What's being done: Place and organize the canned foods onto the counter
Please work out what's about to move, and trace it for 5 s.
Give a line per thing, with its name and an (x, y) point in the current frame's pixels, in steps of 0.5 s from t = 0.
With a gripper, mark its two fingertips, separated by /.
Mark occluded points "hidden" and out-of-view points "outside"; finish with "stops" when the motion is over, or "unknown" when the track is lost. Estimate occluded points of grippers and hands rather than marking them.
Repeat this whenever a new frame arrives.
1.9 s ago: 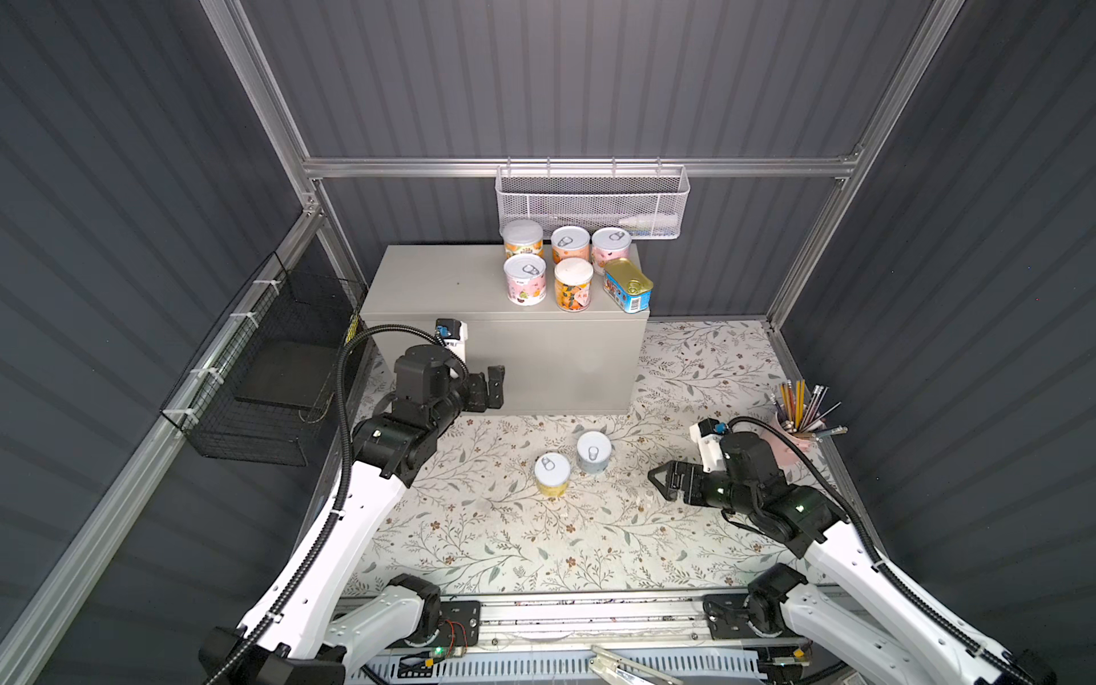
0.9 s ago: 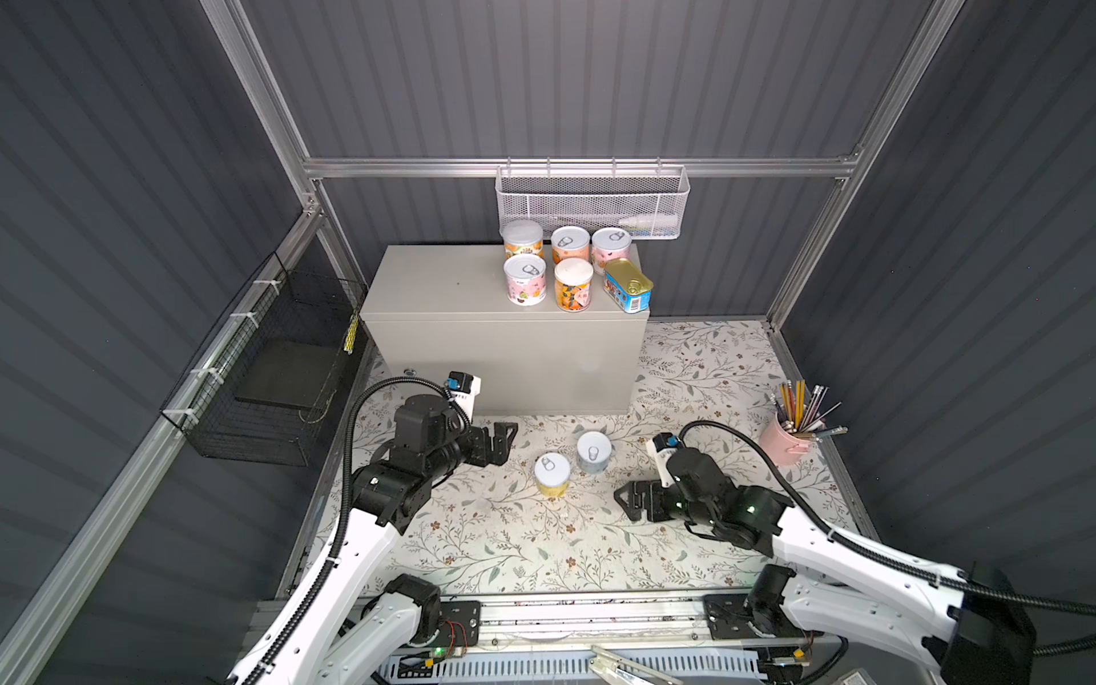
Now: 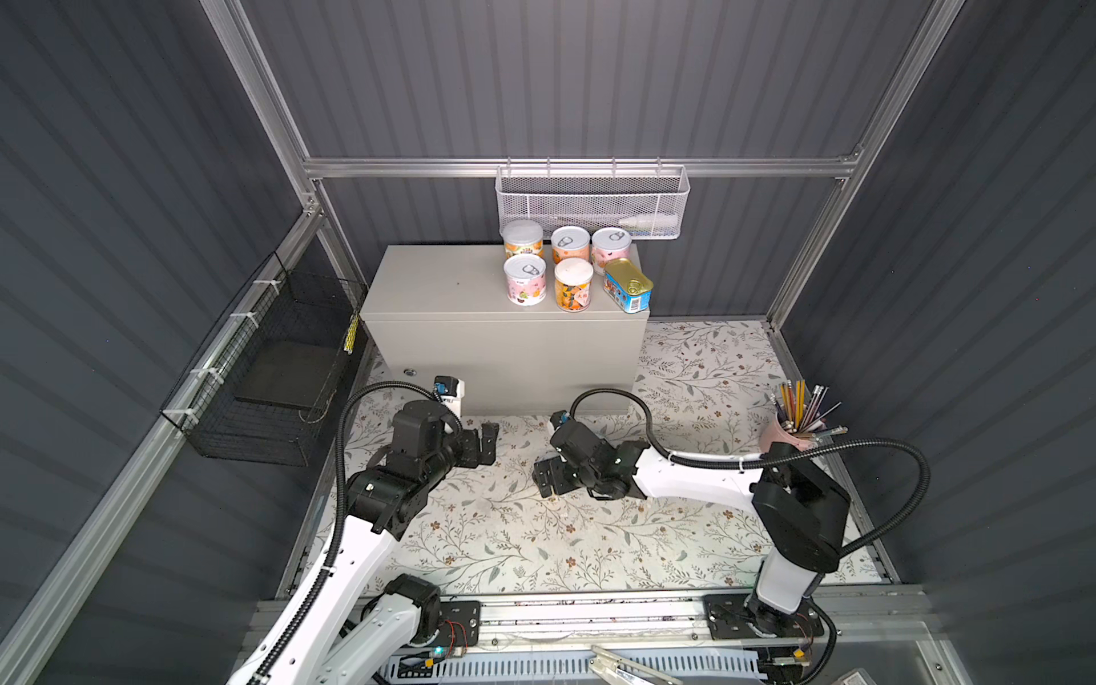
yellow can: (551, 474) (551, 474) hidden hidden (583, 487) (614, 491) (638, 497) (649, 505) stops
robot's left gripper: (449, 424)/(496, 427) (446, 425)/(494, 428) (447, 427)/(495, 431) (448, 427)/(495, 431) (459, 428)/(505, 434) (483, 426)/(523, 435) (531, 440)/(569, 459) (604, 484)/(637, 523) (627, 483)/(655, 527) (640, 488)/(665, 535) (644, 488)/(666, 533)
robot's right gripper: (533, 478)/(570, 465) (532, 472)/(564, 458) (537, 476)/(566, 463) (543, 481)/(573, 468) (566, 486)/(597, 475) (598, 491)/(628, 482) (629, 492)/(658, 487) (634, 503)/(662, 497) (637, 507)/(663, 502) (632, 510)/(656, 507) (629, 509)/(652, 506)

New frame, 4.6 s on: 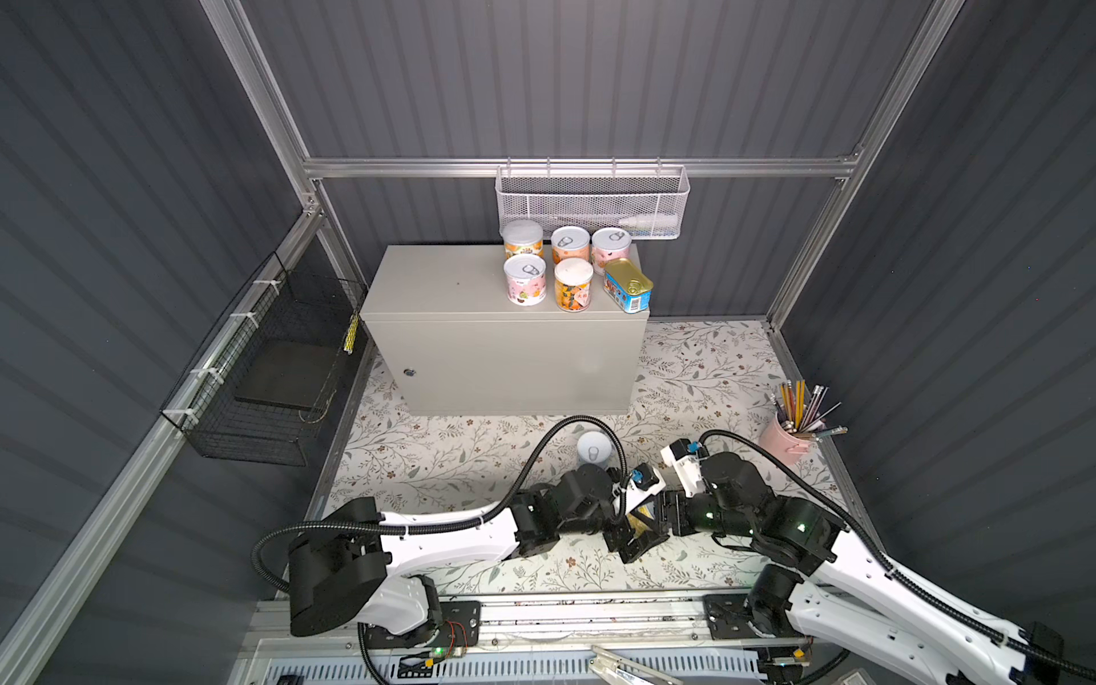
yellow can: (647, 512) (646, 512) (645, 511) (644, 510) (642, 506) (637, 498) (629, 489) (621, 475) (604, 444) (581, 400) (557, 353)
robot's left gripper: (642, 488)/(666, 535) (644, 487)/(666, 532) (642, 486)/(665, 531) (645, 492)/(663, 529) (643, 490)/(662, 524) (624, 480)/(647, 510) (616, 472)/(639, 499) (609, 466)/(634, 490) (592, 431)/(621, 456) (564, 397)/(598, 421) (543, 336)/(581, 357)
robot's right gripper: (631, 510)/(655, 507) (630, 508)/(652, 506) (633, 506)/(655, 505) (634, 506)/(656, 505) (635, 504)/(657, 503) (633, 502)/(658, 502) (633, 498)/(662, 498) (637, 504)/(667, 505) (646, 501)/(675, 502) stops

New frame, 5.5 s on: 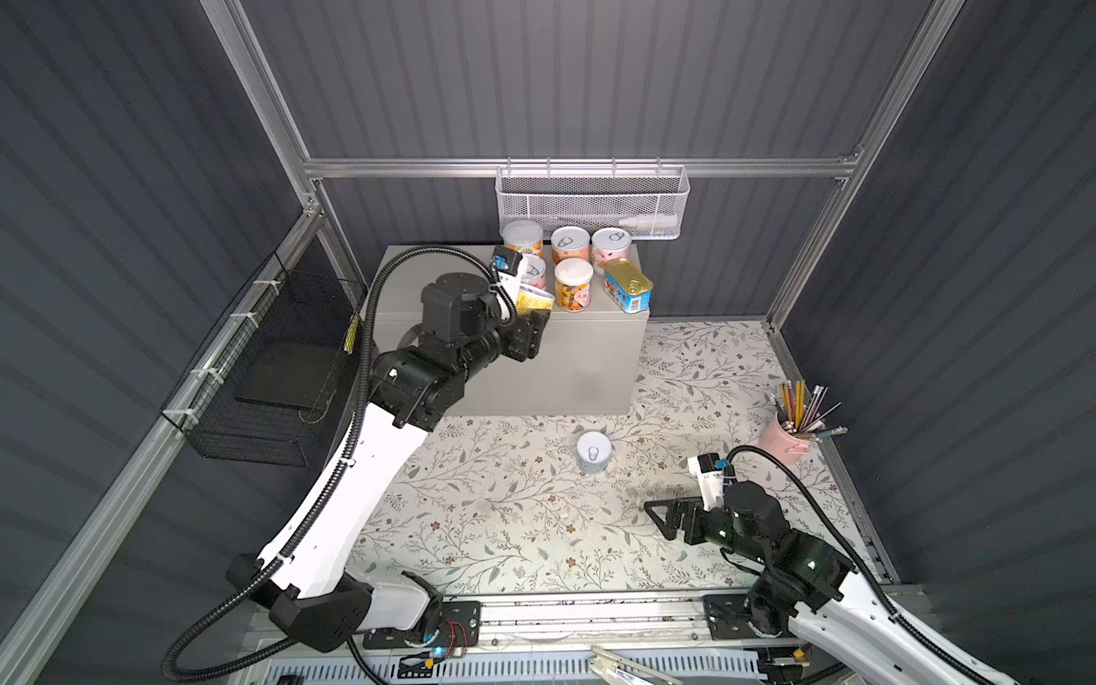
yellow can: (533, 305) (494, 282) (495, 268) (489, 262) stops
robot's left gripper: (508, 299)/(546, 313) (472, 276)/(510, 284) (473, 264)/(510, 271) (467, 257)/(503, 263) (468, 254)/(503, 258) (460, 254)/(507, 261) (443, 260)/(493, 264) (408, 292)/(463, 286) (398, 360)/(454, 354) (417, 414)/(468, 411) (426, 433)/(475, 430)
robot's right gripper: (645, 506)/(676, 502) (644, 509)/(676, 506) (645, 508)/(677, 505) (646, 508)/(678, 505) (647, 508)/(679, 505) (647, 509)/(680, 506) (647, 511)/(680, 509) (639, 507)/(673, 507) (615, 488)/(649, 487) (584, 472)/(620, 468) (576, 461)/(615, 455)

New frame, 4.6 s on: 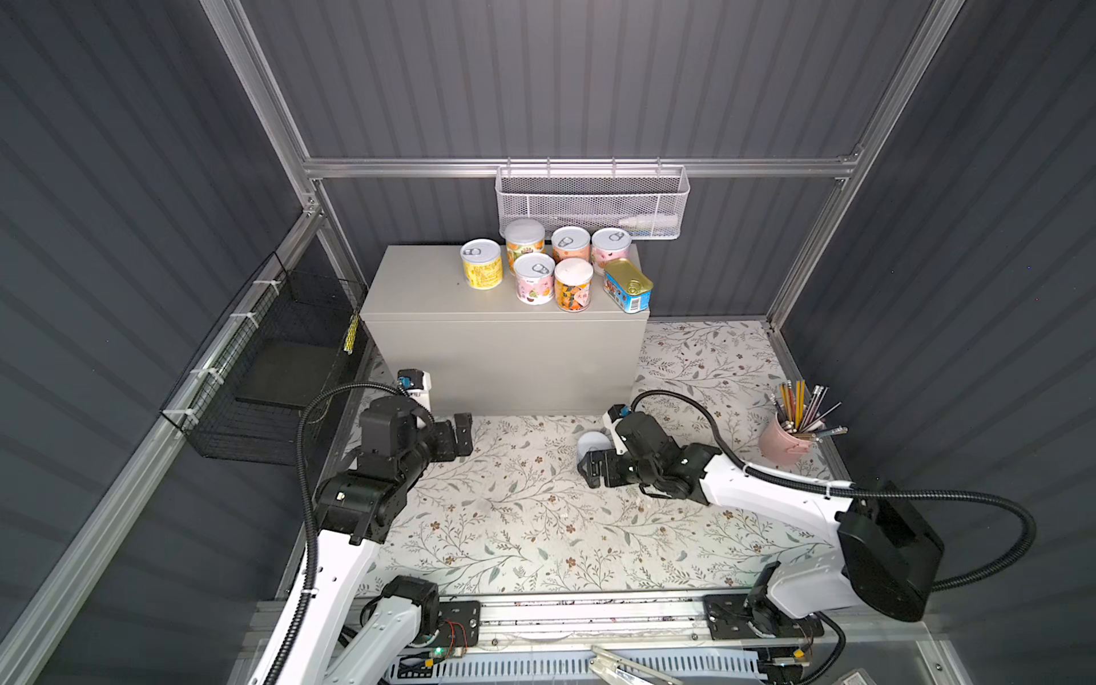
light blue can: (592, 452) (592, 452) (593, 453) (594, 456) (601, 461) (614, 467) (634, 480) (637, 490) (630, 490) (624, 482) (621, 474)
robot's left gripper: (420, 420)/(471, 417) (428, 438)/(476, 436) (430, 441)/(478, 439) (430, 441)/(478, 439) (456, 437)/(499, 442) (478, 438)/(515, 445) (548, 446)/(584, 468) (577, 437)/(606, 468) (591, 446)/(615, 481) (601, 456)/(621, 492) (603, 467)/(620, 502)
robot's right gripper: (578, 468)/(616, 463) (575, 457)/(614, 451) (576, 455)/(607, 449) (576, 465)/(606, 460) (587, 469)/(615, 463) (601, 468)/(628, 463) (623, 483)/(649, 479) (631, 493)/(653, 492) (623, 492)/(642, 492) (619, 484)/(638, 485) (616, 476)/(634, 477)

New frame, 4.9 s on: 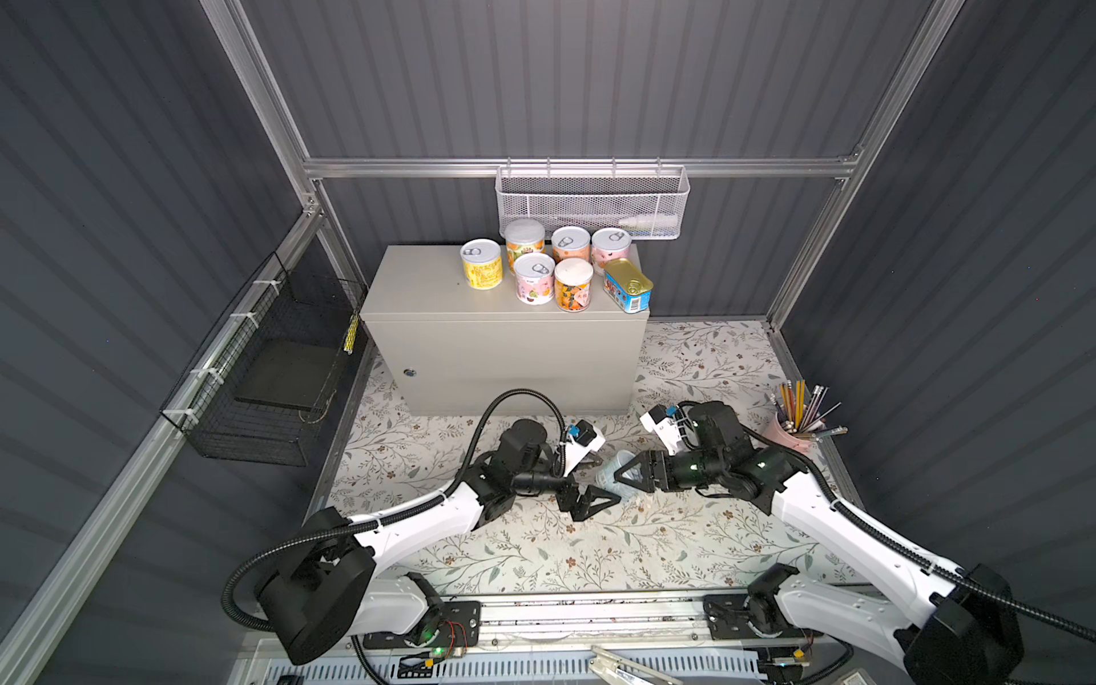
light blue can: (622, 474) (620, 473) (618, 470) (618, 468) (614, 465) (610, 444) (600, 423) (572, 373) (536, 331) (507, 307) (493, 293)
robot's left gripper: (603, 464)/(620, 500) (613, 469)/(628, 499) (621, 466)/(634, 493) (622, 464)/(636, 489) (610, 459)/(630, 480) (604, 438)/(628, 458) (591, 417)/(618, 438) (568, 370)/(599, 395) (519, 324)/(555, 339) (481, 301)/(518, 310) (469, 284)/(506, 290)
robot's right gripper: (616, 477)/(635, 477) (614, 476)/(632, 476) (613, 475)/(631, 475) (614, 471)/(632, 473) (616, 466)/(640, 467) (626, 479)/(651, 478) (631, 478)/(657, 476) (633, 478)/(659, 476) (634, 481)/(659, 478) stops

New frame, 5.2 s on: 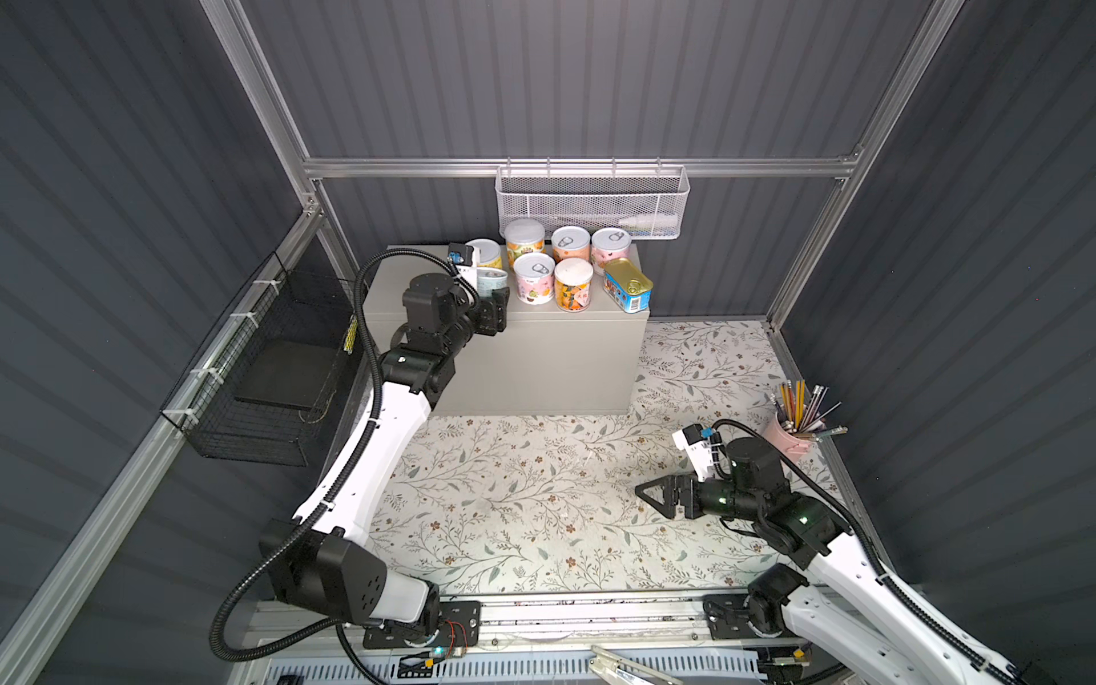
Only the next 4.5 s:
robot's left gripper: (472, 285)/(507, 291) (471, 275)/(512, 280) (457, 295)/(505, 300) (429, 355)/(479, 355) (410, 436)/(458, 426) (412, 446)/(458, 436) (418, 440)/(461, 433) (416, 423)/(459, 417) stops
robot's right gripper: (637, 491)/(661, 486) (639, 494)/(664, 490) (642, 495)/(668, 491) (659, 478)/(694, 473) (695, 445)/(739, 445) (701, 436)/(749, 439) (753, 436)/(801, 457) (753, 410)/(798, 430) (726, 407)/(770, 418) (724, 402)/(767, 412)

